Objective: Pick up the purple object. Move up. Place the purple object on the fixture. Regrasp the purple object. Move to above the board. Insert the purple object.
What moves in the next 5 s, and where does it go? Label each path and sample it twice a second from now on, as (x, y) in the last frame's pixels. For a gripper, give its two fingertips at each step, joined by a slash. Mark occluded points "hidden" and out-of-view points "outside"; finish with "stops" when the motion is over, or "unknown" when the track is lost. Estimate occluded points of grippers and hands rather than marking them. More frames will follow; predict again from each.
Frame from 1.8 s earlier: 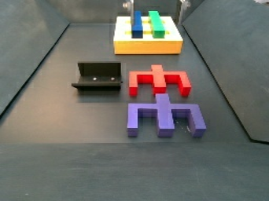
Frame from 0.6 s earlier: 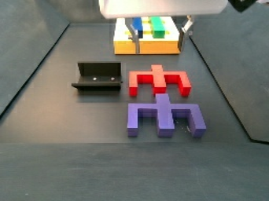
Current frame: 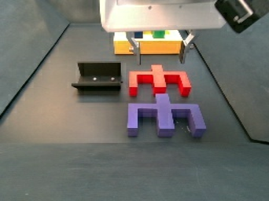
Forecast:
purple three-pronged block: (165, 115) (165, 115) (165, 115) (165, 115) (165, 115) (165, 115) (164, 115) (161, 114) (161, 114) (161, 106) (159, 97)
gripper: (139, 62)/(179, 61) (140, 71)/(179, 71) (140, 84)/(177, 84) (140, 91)/(175, 91) (139, 99)/(173, 99) (140, 101)/(173, 101) (149, 101)/(164, 101) (149, 100)/(164, 100) (150, 100)/(165, 100) (147, 100)/(162, 100) (148, 87)/(165, 87)

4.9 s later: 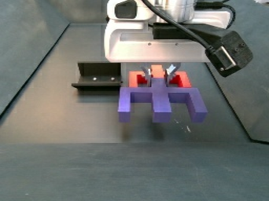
purple three-pronged block: (161, 99) (150, 87) (134, 69) (116, 47) (104, 39) (101, 51) (97, 63) (96, 68) stops
gripper: (148, 86)/(164, 86) (146, 83)/(162, 83) (123, 52)/(140, 52) (106, 19)/(123, 20) (96, 13)/(113, 15) (92, 20)/(108, 21) (89, 45)/(102, 46) (81, 50)/(111, 51) (74, 32)/(106, 34) (72, 23)/(104, 25) (73, 25)/(104, 24)

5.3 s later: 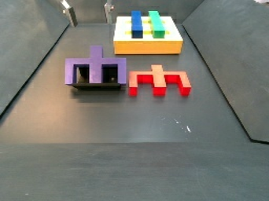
gripper: (75, 24)/(107, 22) (77, 26)/(111, 21) (77, 25)/(112, 16) (77, 24)/(112, 12) (75, 25)/(110, 15) (73, 42)/(104, 38) (80, 53)/(111, 50) (81, 56)/(111, 53) (85, 56)/(104, 54) (87, 55)/(101, 54) (88, 55)/(102, 54)

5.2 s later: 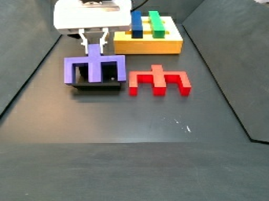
purple three-pronged block: (95, 66) (91, 54) (85, 10) hidden hidden hidden hidden hidden (146, 0) (147, 2) (147, 3)
gripper: (88, 54)/(101, 53) (85, 44)/(99, 44) outside outside outside outside outside outside outside outside outside

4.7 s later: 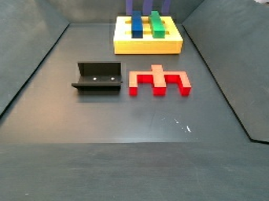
purple three-pronged block: (148, 3) (146, 3) (148, 3) (147, 3) (145, 3) (146, 4) (146, 7) (146, 10) (145, 11) (147, 11) (145, 13)
gripper: outside outside outside outside outside outside outside outside (140, 0)/(150, 0) (141, 1)/(151, 0) (139, 4)/(149, 3)

